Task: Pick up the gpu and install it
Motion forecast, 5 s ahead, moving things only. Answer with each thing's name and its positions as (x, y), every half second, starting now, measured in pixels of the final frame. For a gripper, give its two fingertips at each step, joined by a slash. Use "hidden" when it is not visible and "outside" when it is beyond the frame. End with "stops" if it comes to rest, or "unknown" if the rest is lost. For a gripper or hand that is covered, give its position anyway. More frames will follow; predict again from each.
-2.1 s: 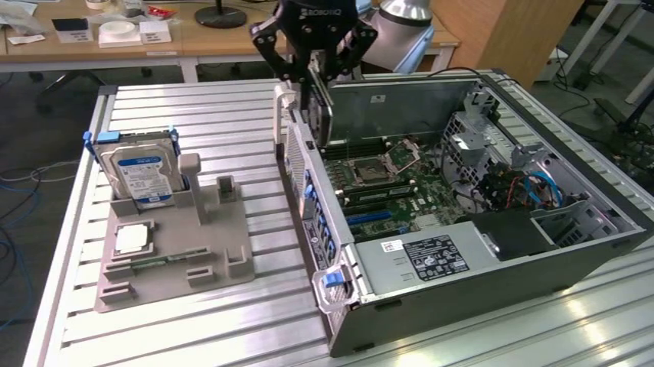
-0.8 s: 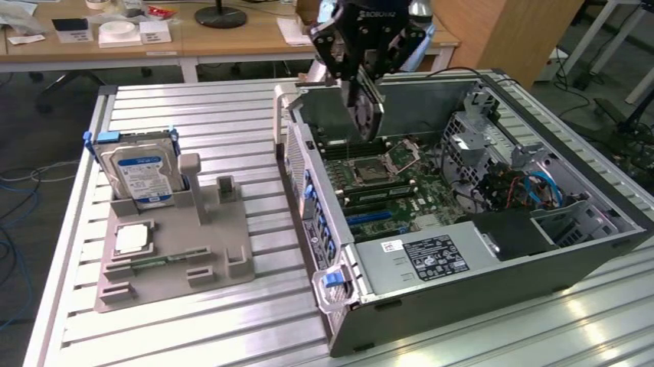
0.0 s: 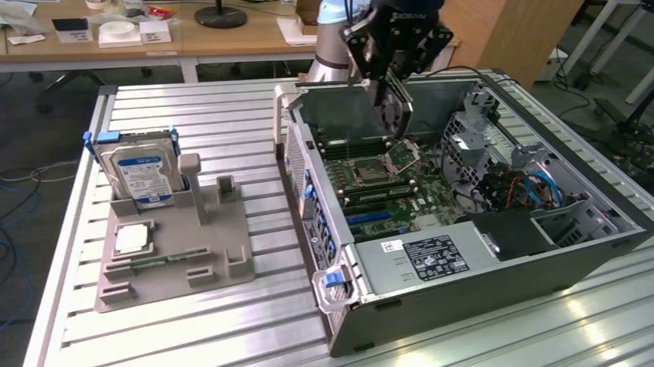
graphics card: (389, 99) (400, 97) (409, 97) (416, 97) (424, 97) stops
gripper: (387, 99)/(374, 100) (400, 98)/(387, 100) (403, 99)/(391, 100) (412, 99)/(400, 100) (422, 98)/(410, 99) stops

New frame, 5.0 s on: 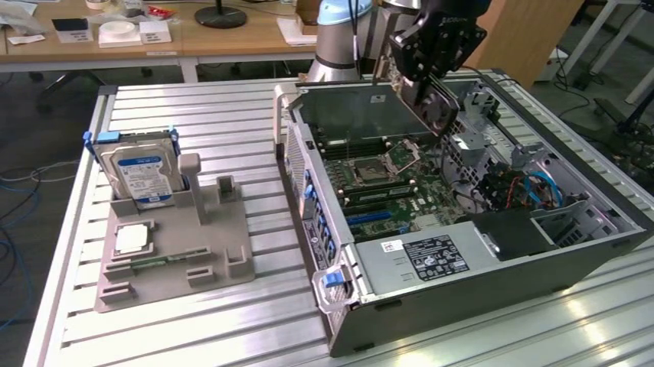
graphics card: (424, 96) (423, 95) (421, 94) (419, 93) (418, 93) (416, 92) stops

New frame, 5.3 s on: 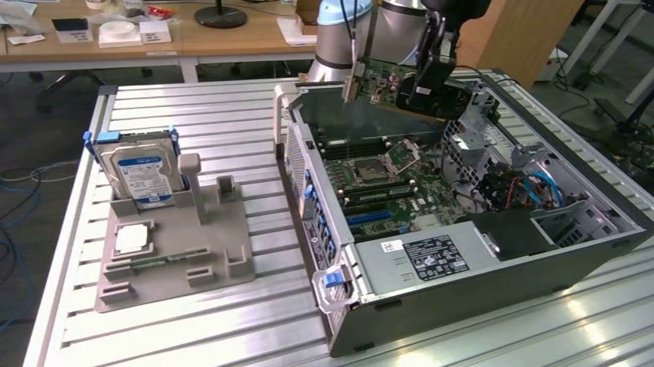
graphics card: (411, 91) (411, 92) (410, 95) (410, 100) (408, 105) (406, 111) (405, 117) (403, 122) (401, 127) (399, 133) (398, 140)
gripper: (415, 96)/(415, 103) (415, 97)/(416, 105) (414, 98)/(416, 106) (416, 99)/(419, 107) (410, 112)/(414, 120) (408, 114)/(413, 123) (407, 118)/(412, 126) (406, 122)/(411, 131) (403, 127)/(408, 136) (401, 133)/(406, 142) (403, 142)/(407, 151)

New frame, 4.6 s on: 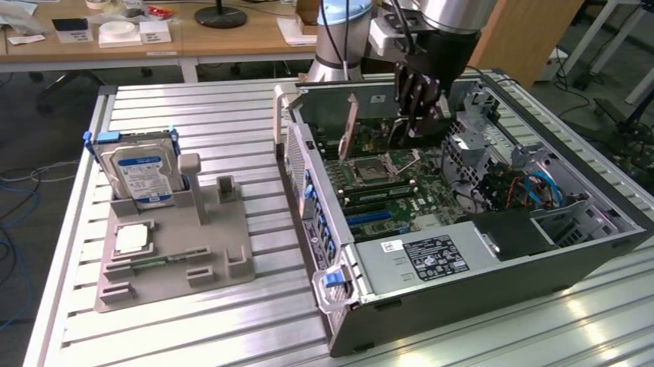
graphics card: (399, 135) (398, 142) (396, 147) (395, 152) (393, 157) (392, 163) (390, 168) (389, 171) (387, 174) (386, 178) (383, 183)
gripper: (401, 135)/(406, 143) (402, 143)/(407, 151) (401, 147)/(406, 155) (400, 151)/(405, 160) (399, 156)/(404, 165) (400, 162)/(405, 171) (396, 166)/(401, 175) (395, 170)/(400, 179) (393, 173)/(397, 182) (392, 178)/(397, 187) (388, 182)/(393, 191)

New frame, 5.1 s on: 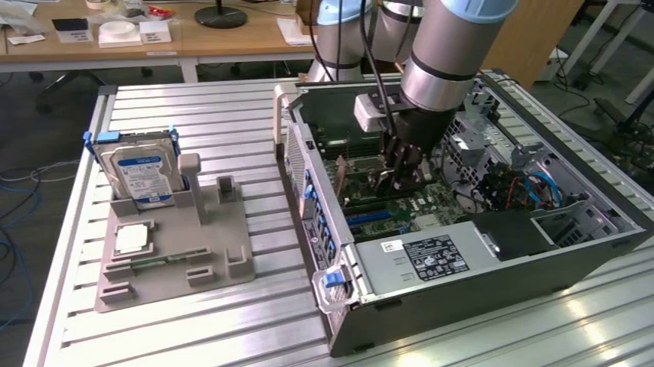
graphics card: (382, 185) (380, 188) (378, 192) (375, 195) (375, 195) (374, 196) (372, 198) stops
gripper: (388, 183)/(392, 192) (386, 187)/(390, 196) (383, 190)/(388, 199) (380, 194)/(384, 203) (380, 195)/(384, 204) (379, 196)/(383, 205) (379, 197)/(383, 206) stops

